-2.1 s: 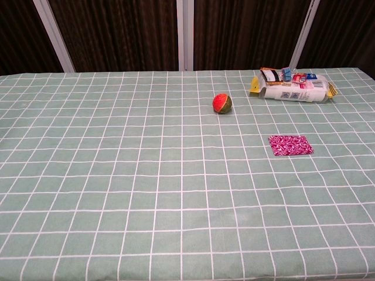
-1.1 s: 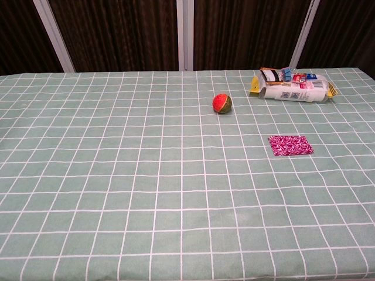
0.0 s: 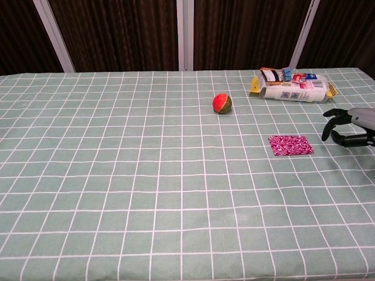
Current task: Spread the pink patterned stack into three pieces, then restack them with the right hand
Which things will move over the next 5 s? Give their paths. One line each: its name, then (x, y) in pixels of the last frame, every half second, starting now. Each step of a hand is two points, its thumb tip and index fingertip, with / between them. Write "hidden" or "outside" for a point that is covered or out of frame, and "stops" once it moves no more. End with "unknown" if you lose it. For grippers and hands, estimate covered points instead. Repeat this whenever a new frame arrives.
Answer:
pink patterned card: (291, 145) (291, 145) (286, 146) (272, 146) (259, 147) (259, 147) (259, 147) (259, 147) (256, 147) (246, 147) (241, 147)
pink patterned card: (291, 145) (291, 145) (289, 146) (286, 146) (284, 146) (284, 146) (284, 146) (284, 146) (281, 147) (272, 147) (266, 147)
right robot hand: (333, 132)/(323, 139) (319, 134)/(312, 142) (301, 136)/(296, 143) (277, 140)/(272, 147) (264, 143)/(259, 149) (303, 135)/(297, 141) (303, 140)/(297, 147) (298, 138)/(293, 145) (296, 138)/(291, 145) (282, 140)/(277, 148) (270, 140)/(266, 147)

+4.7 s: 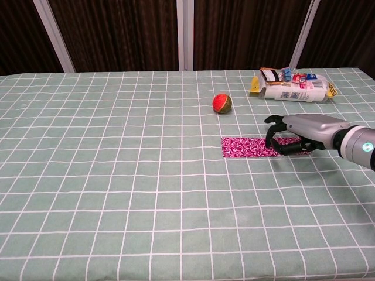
pink patterned card: (241, 147) (240, 147) (233, 147) (218, 146) (212, 146) stops
pink patterned card: (267, 147) (265, 147) (261, 147) (257, 147) (256, 147) (256, 147) (256, 147) (256, 147) (255, 146) (257, 147) (257, 149)
pink patterned card: (289, 146) (289, 146) (289, 146) (289, 146) (288, 146) (288, 146) (288, 146) (287, 146) (286, 145) (288, 146) (309, 131)
right robot hand: (272, 140)/(268, 147) (269, 139)/(264, 147) (257, 141)/(253, 148) (241, 140)/(236, 147) (264, 146)/(256, 139) (294, 155)/(283, 134) (294, 156)/(283, 136) (291, 156)/(282, 136) (290, 155)/(280, 133) (293, 156)/(282, 135) (313, 140)/(302, 121)

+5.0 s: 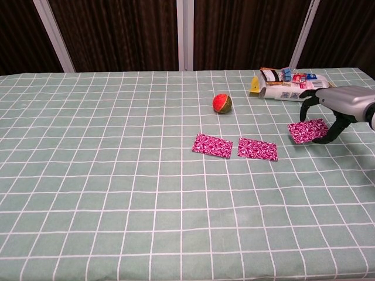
pink patterned card: (309, 131) (270, 130) (225, 141) (213, 142) (212, 143) stops
right robot hand: (313, 140)/(302, 121) (275, 140)/(264, 120) (226, 149)/(223, 131) (211, 149)/(212, 131) (209, 150)/(212, 133) (207, 150)/(211, 133) (214, 148)/(217, 130) (247, 151)/(246, 131) (255, 158)/(254, 137) (255, 160)/(253, 138) (257, 157)/(252, 135)

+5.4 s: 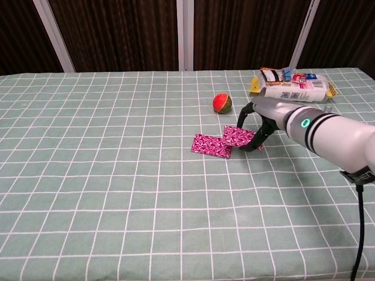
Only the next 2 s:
pink patterned card: (243, 138) (213, 143) stops
right robot hand: (240, 148)/(239, 128) (209, 151)/(212, 133) (209, 151)/(211, 132) (207, 151)/(208, 131) (259, 116)/(255, 91)

